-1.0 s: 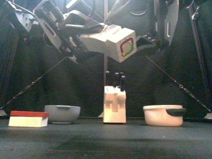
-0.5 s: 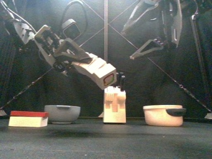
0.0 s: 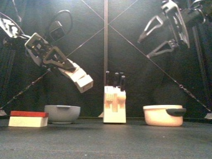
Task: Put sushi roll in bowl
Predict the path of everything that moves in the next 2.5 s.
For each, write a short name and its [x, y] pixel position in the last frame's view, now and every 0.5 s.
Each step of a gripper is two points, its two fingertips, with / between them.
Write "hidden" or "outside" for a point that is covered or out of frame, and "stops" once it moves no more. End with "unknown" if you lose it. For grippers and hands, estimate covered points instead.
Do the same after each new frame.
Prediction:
white toy sushi roll: [77, 76] [66, 80] [67, 89] [67, 98] [64, 105] hidden
left gripper: [75, 70]/[70, 72] [66, 74]/[61, 76] [67, 83]/[62, 86] [67, 93]/[62, 96] [68, 95]/[63, 100] [69, 95]/[64, 100]
right gripper: [138, 42]/[148, 57] [140, 54]/[152, 65] [139, 52]/[151, 63] stops

